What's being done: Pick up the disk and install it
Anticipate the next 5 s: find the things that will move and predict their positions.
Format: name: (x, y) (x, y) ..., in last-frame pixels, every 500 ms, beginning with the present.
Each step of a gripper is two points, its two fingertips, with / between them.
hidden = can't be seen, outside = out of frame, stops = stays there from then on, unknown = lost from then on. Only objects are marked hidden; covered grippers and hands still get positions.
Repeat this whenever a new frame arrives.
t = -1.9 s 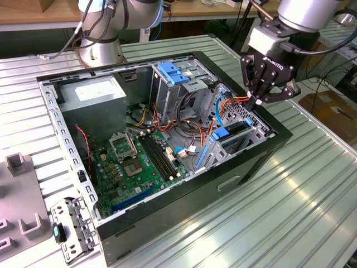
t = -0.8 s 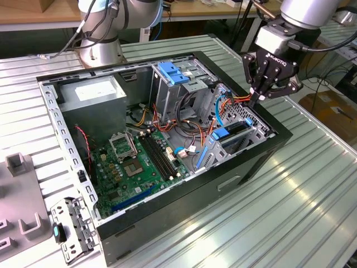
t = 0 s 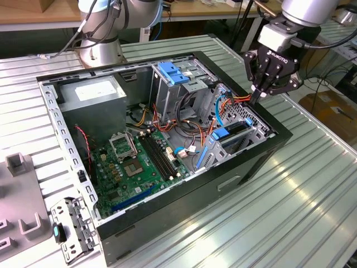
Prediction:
gripper: (255, 100)/(255, 100) (255, 98)/(255, 98) (255, 95)/(255, 95) (255, 93)/(255, 94) (255, 93)/(255, 93) (254, 93)/(255, 93) (255, 93)/(255, 93) (255, 93)/(255, 93) (254, 93)/(257, 94) (252, 93)/(258, 95) (250, 93)/(259, 95)

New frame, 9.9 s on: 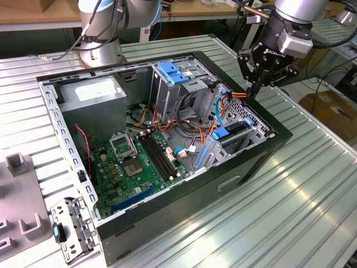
black SATA power cable connector: (249, 96) (248, 97) (247, 97) (246, 98) (245, 98) (245, 99) (245, 99) (244, 100) (244, 102) (243, 104) (240, 106)
gripper: (250, 93)/(253, 94) (250, 94)/(252, 95) (249, 94)/(252, 95) (246, 95)/(249, 96) (246, 95)/(249, 96) (246, 96)/(249, 97) (246, 96)/(249, 97) (246, 96)/(249, 98) (245, 99)/(248, 101) (244, 101)/(247, 102) (244, 102)/(246, 104)

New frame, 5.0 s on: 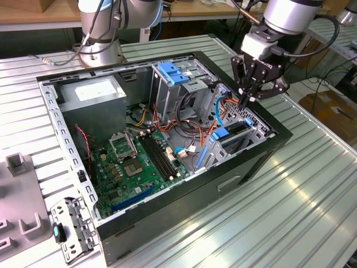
black SATA power cable connector: (240, 106) (239, 107) (237, 108) (236, 110) (236, 111) (237, 111) (237, 112) (237, 113) (238, 115) (237, 117) (237, 118)
gripper: (244, 102)/(246, 104) (241, 104)/(244, 105) (241, 105)/(243, 106) (239, 107)/(241, 109) (240, 109)/(242, 110) (240, 109)/(243, 111) (241, 109)/(243, 111) (241, 109)/(243, 111) (243, 112)/(245, 114) (240, 115)/(242, 117) (239, 116)/(241, 118)

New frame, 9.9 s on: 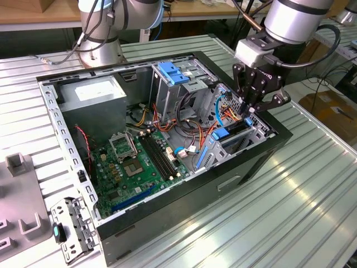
gripper: (242, 112)/(247, 116) (244, 113)/(245, 114) (244, 113)/(245, 114) (245, 113)/(245, 114) (245, 113)/(245, 114) (243, 114)/(244, 114) (240, 115)/(240, 115) (243, 111)/(243, 111) (246, 104)/(246, 104) (243, 100)/(243, 100) (236, 94)/(236, 94)

